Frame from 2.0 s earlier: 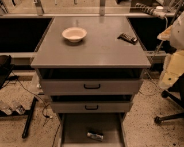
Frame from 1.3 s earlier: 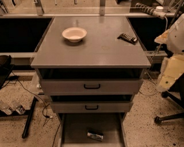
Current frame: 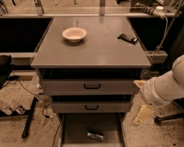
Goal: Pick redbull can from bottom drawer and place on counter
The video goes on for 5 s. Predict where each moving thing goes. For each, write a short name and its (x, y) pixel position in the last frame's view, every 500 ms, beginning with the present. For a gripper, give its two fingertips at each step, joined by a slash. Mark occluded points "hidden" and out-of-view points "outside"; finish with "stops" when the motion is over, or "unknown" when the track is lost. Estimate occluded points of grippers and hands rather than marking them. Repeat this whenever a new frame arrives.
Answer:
robot gripper: (134, 82)/(133, 124) (132, 85)/(131, 126) (126, 95)/(123, 132) (123, 103)/(117, 137) (122, 106)/(113, 136) (117, 109)/(110, 138) (114, 112)/(109, 139) (112, 117)/(108, 143) (110, 120)/(108, 145) (106, 124)/(103, 146) (101, 127)/(99, 146)

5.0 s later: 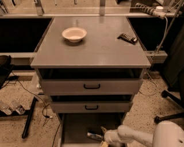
blue and silver Red Bull can: (95, 136) (95, 136) (95, 136) (94, 137) (94, 138) (95, 138) (97, 136) (103, 130) (108, 123) (111, 118) (112, 117)
robot gripper: (101, 127)/(99, 146) (99, 127)/(97, 146) (97, 128)/(94, 146) (95, 132)/(93, 143) (95, 133)/(93, 141) (95, 133)/(94, 141) (97, 131)/(96, 139) (103, 125)/(102, 133) (108, 117)/(107, 126) (111, 112)/(110, 121) (112, 111)/(111, 120)

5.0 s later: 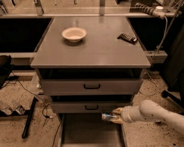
blue and silver Red Bull can: (112, 117) (114, 116) (117, 112) (123, 94) (129, 76) (128, 71) (124, 55) (116, 47) (111, 46) (107, 45) (105, 40)
robot gripper: (112, 111)/(111, 120) (114, 109)/(113, 120) (116, 105)/(116, 118) (122, 87)/(122, 101) (129, 68)/(129, 84) (128, 63)/(128, 78) (124, 47)/(124, 61) (116, 40)/(115, 52) (112, 39)/(110, 50) (109, 38)/(106, 47) (107, 34)/(103, 43)

